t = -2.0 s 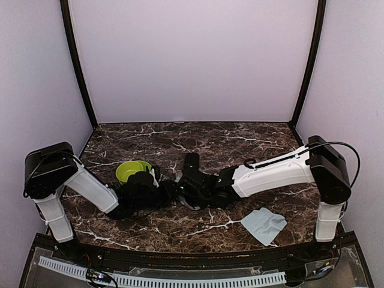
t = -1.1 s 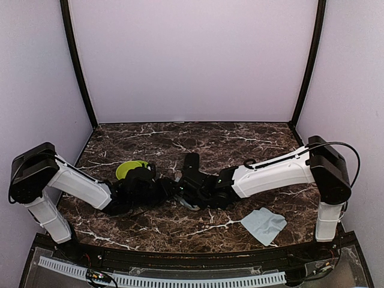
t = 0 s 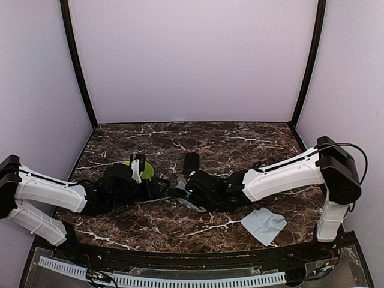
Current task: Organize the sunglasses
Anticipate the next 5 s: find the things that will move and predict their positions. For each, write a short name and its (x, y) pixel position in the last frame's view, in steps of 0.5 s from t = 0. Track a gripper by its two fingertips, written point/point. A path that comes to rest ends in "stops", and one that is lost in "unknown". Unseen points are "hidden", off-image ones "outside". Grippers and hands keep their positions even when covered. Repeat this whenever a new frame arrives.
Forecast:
dark aviator sunglasses: (186, 196) (191, 201) (196, 206) (197, 208) stops
brown glasses case with red stripe: (190, 197) (194, 200) (197, 203) (199, 206) stops
folded light blue cloth: (189, 198) (193, 201) (197, 205) (198, 207) stops
robot's left gripper: (156, 185)/(169, 183) (161, 195)/(171, 205) (175, 201)/(182, 215) (180, 201)/(184, 213) (178, 201)/(183, 215) (178, 204)/(183, 216) (180, 205)/(184, 216) (181, 204)/(185, 216) (180, 201)/(184, 214) (177, 198)/(183, 211) (176, 194)/(183, 208)
robot's right gripper: (207, 191)/(208, 189) (218, 196)/(219, 194) (216, 194)/(217, 192) (215, 196)/(216, 194) stops

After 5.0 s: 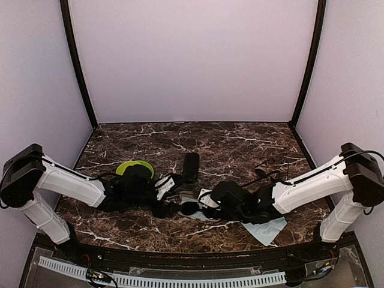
robot's left gripper: (176, 194)/(182, 208) (171, 191)/(181, 205) (175, 191)/(184, 204) (179, 186)/(184, 201) (190, 187)/(190, 201) (189, 193)/(189, 201) (185, 193)/(185, 198) (185, 194)/(185, 198) (184, 191)/(184, 195) (180, 193)/(180, 196) (179, 191)/(180, 194)
robot's right gripper: (215, 198)/(215, 196) (215, 197)/(216, 195) (215, 197)/(216, 195) (214, 198)/(214, 196) (213, 198)/(214, 196) (213, 198)/(213, 196) (213, 198)/(213, 196) (213, 199)/(214, 196) (212, 199)/(216, 190) (212, 191)/(222, 178) (218, 202)/(229, 190)

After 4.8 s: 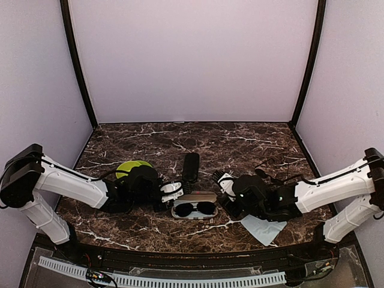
robot's right gripper: (218, 198)/(229, 186) (218, 205)/(230, 194) (215, 204)/(226, 193) (214, 206)/(224, 195) (216, 200)/(227, 191) (217, 202)/(228, 192) (217, 203)/(227, 194) (216, 204)/(226, 195) (216, 204)/(226, 195) (216, 198)/(227, 188) (215, 194)/(226, 186)

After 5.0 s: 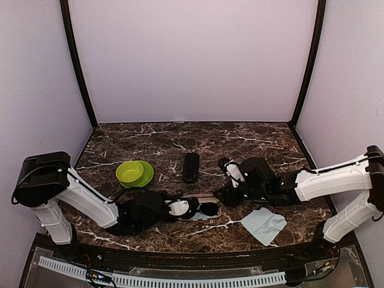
brown glasses case with red stripe: (199, 207) (203, 210) (203, 212) (202, 213) (202, 215) (202, 221) (202, 224) (201, 225) (201, 225) (202, 226) (181, 208)
robot's left gripper: (183, 194)/(184, 197) (187, 199)/(188, 201) (187, 199)/(189, 207) (187, 203)/(191, 217) (187, 209)/(192, 224) (186, 213)/(191, 233) (185, 217)/(190, 238) (184, 216)/(190, 237) (180, 206)/(190, 232) (193, 214)/(197, 240) (185, 212)/(188, 228)
robot's right gripper: (214, 193)/(225, 186) (205, 193)/(215, 188) (204, 198)/(212, 194) (205, 200)/(211, 197) (208, 210)/(214, 206) (212, 207)/(222, 202) (209, 213)/(220, 207) (214, 224)/(226, 215) (216, 228)/(228, 220) (219, 225)/(232, 217) (221, 217)/(235, 210)

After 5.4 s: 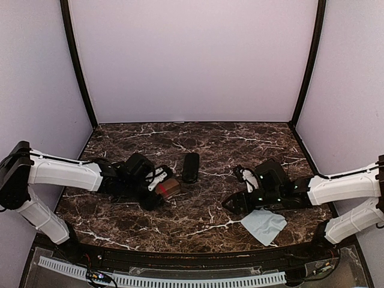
brown glasses case with red stripe: (162, 192) (155, 191) stops
black glasses case: (191, 167) (191, 167) (191, 167) (191, 167) (191, 168) (193, 169) (194, 169) (192, 169) (193, 183) (195, 198) (196, 206)
robot's left gripper: (154, 191)/(163, 203) (147, 189)/(158, 197) (145, 176)/(163, 189) (170, 164)/(190, 173) (179, 170)/(199, 176) (186, 174)/(205, 179) (168, 165)/(189, 171) (138, 158)/(161, 164) (137, 162)/(159, 168) (142, 169)/(164, 174) (144, 175)/(165, 181)
robot's right gripper: (223, 204)/(237, 199) (225, 189)/(241, 185) (226, 187)/(242, 184) (225, 185)/(241, 182) (225, 186)/(241, 183) (225, 187)/(240, 184) (211, 180)/(227, 175) (191, 181)/(206, 173) (192, 187)/(204, 180) (198, 221)/(211, 213) (199, 229)/(210, 221)

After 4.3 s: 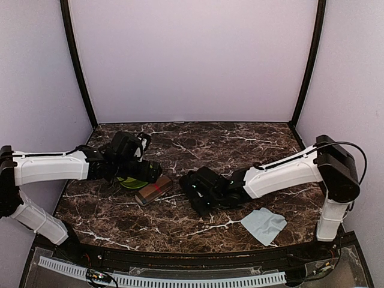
black glasses case: (194, 194) (195, 202) (196, 210) (196, 207) (191, 193) (184, 184) (181, 179) (179, 175) (177, 175) (179, 176) (186, 176)
robot's left gripper: (139, 165)/(161, 171) (144, 173)/(165, 178) (146, 175)/(166, 181) (153, 185)/(171, 193) (165, 185)/(173, 187) (172, 181)/(176, 182) (178, 180)/(177, 181) (179, 179)/(175, 181) (179, 179)/(175, 182) (179, 180)/(176, 182) (180, 183)/(179, 183)
robot's right gripper: (193, 206)/(207, 197) (202, 228)/(215, 220) (199, 228)/(209, 221) (201, 223)/(210, 218) (194, 209)/(202, 206) (188, 200)/(194, 198) (186, 198)/(191, 196) (185, 194)/(189, 193) (184, 195)/(187, 194) (184, 195)/(188, 193) (182, 194)/(192, 191)

